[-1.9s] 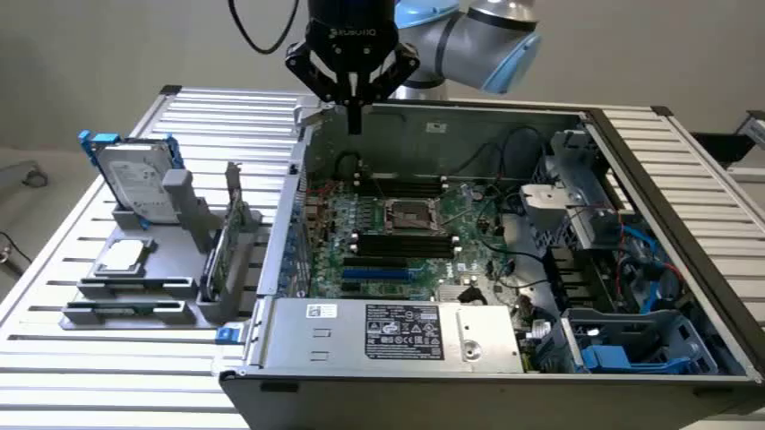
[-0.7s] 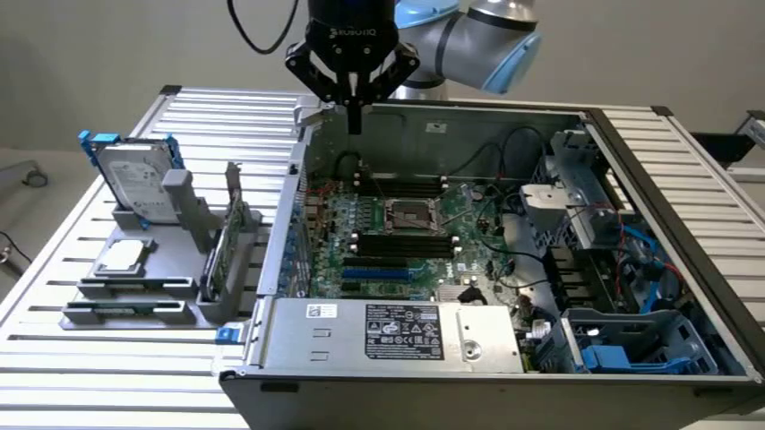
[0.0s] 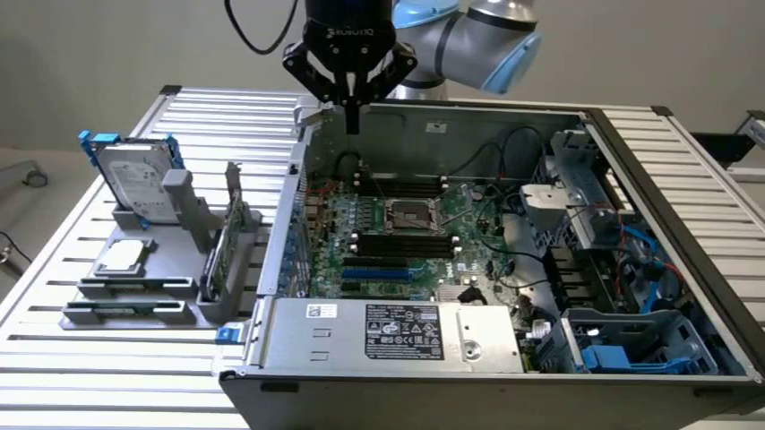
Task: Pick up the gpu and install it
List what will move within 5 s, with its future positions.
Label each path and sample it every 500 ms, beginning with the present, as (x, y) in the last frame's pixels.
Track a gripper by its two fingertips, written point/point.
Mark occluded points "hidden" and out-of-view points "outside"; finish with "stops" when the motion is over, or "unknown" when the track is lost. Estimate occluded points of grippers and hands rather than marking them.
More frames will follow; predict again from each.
gripper: (352, 129)/(351, 129) (332, 128)/(331, 128) (311, 128)/(310, 128) (290, 128)/(289, 128) (268, 129)/(268, 129) (247, 132)/(247, 132) (227, 135)/(227, 135) (207, 140)/(207, 140) stops

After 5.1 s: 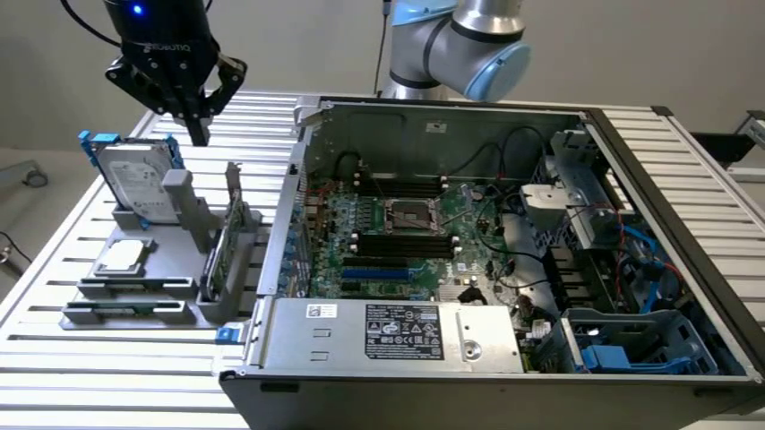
gripper: (202, 142)/(202, 142) (206, 142)/(198, 142) (214, 142)/(189, 142) (212, 150)/(188, 150) (211, 159)/(187, 159) (210, 171)/(186, 171) (210, 183)/(185, 184) (213, 191)/(189, 191) (218, 197)/(195, 197) (220, 202)/(197, 203) (222, 208)/(199, 208)

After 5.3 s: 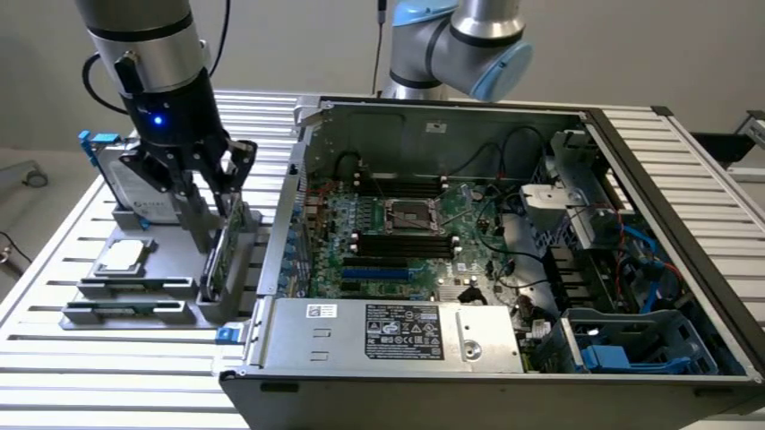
gripper: (223, 211)/(201, 211) (225, 216)/(203, 216) (227, 221)/(205, 221) (229, 226)/(207, 226) (230, 230)/(209, 230) (231, 235)/(210, 235) stops

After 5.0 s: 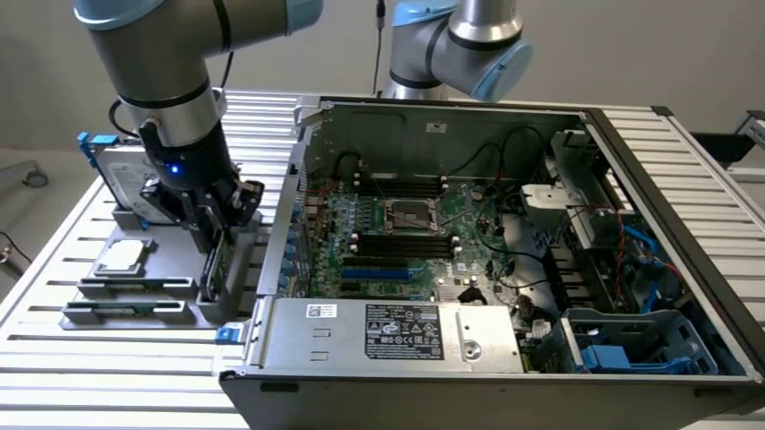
graphics card: (222, 245) (222, 245) (222, 245) (222, 245) (221, 245) (221, 246) (220, 246) (218, 240) (214, 230) (211, 220) (207, 211)
gripper: (232, 239)/(211, 238) (231, 239)/(211, 239) (232, 239)/(211, 239) (231, 239)/(211, 239) (227, 239)/(215, 239) (227, 239)/(215, 239) (227, 239)/(215, 239) (226, 237)/(214, 236) (223, 226)/(210, 225) (218, 213)/(205, 212) (213, 199)/(199, 198)

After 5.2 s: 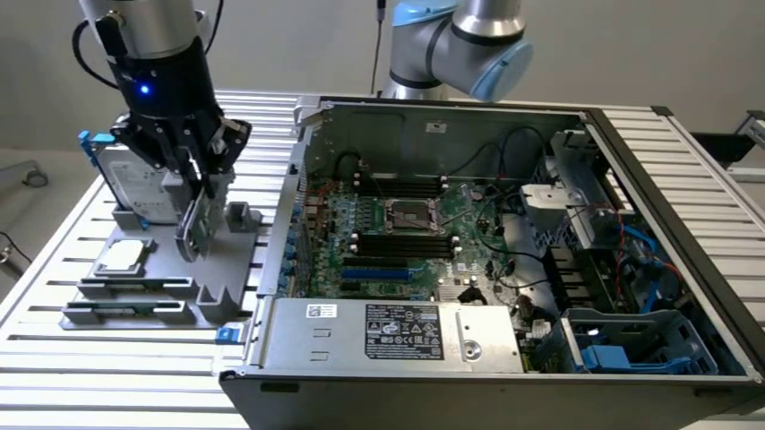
graphics card: (206, 207) (204, 192) (203, 176) (202, 161) (220, 146) (238, 131) (260, 132) (282, 134) (305, 135) (327, 136) (351, 141)
gripper: (211, 193)/(197, 192) (207, 178)/(192, 177) (204, 161)/(188, 160) (210, 144)/(194, 143) (226, 126)/(210, 125) (246, 114)/(230, 112) (269, 111)/(252, 109) (292, 110)/(275, 109) (315, 111)/(298, 110) (338, 115)/(321, 114) (360, 124)/(345, 123)

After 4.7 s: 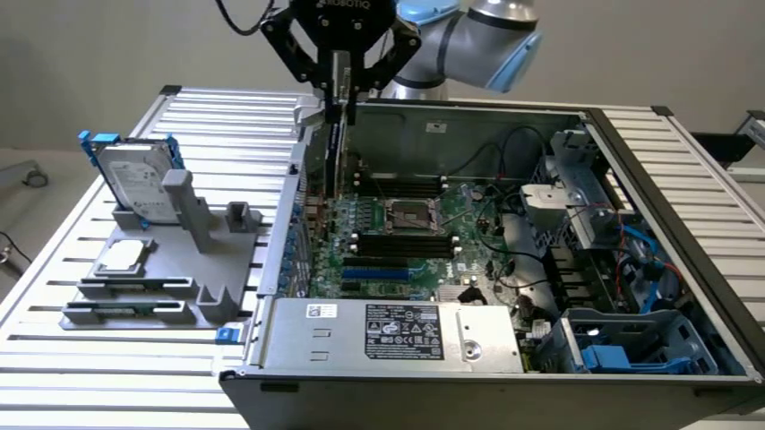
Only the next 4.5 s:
graphics card: (336, 136) (360, 145) (385, 153) (404, 161) (421, 168) stops
gripper: (347, 119)/(331, 117) (369, 127)/(353, 126) (391, 135)/(375, 134) (411, 143)/(396, 141) (425, 149)/(410, 148) stops

